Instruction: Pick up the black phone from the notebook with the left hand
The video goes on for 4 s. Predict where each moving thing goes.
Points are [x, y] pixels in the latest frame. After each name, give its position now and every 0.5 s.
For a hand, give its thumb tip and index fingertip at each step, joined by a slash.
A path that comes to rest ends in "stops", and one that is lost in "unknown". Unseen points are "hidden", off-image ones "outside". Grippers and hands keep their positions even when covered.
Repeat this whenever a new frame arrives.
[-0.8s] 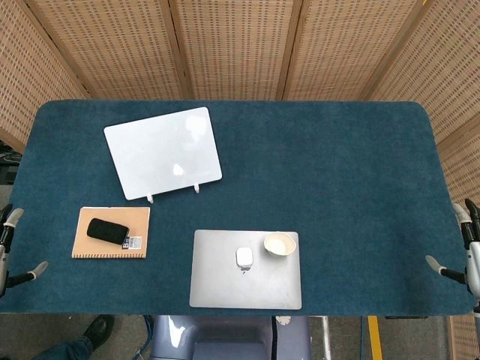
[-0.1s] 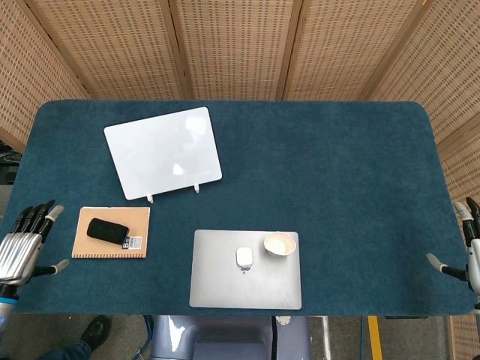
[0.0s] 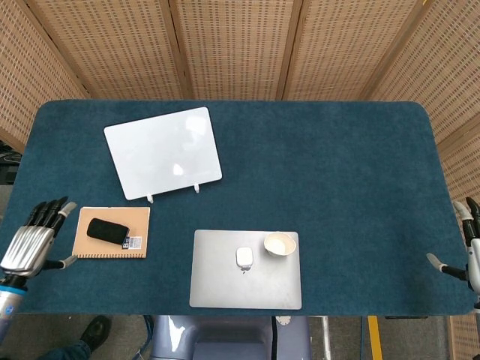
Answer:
black phone: [107, 231] [107, 231] [107, 231] [107, 232] [109, 215] [123, 181] [139, 156] stops
left robot hand: [76, 257]/[75, 203] [93, 251]/[100, 209] [107, 246]/[119, 216] [108, 245]/[117, 221] [112, 227]/[119, 205] [126, 192]/[133, 171] [141, 167]/[150, 147] [145, 165]/[155, 144] [144, 166]/[154, 144]

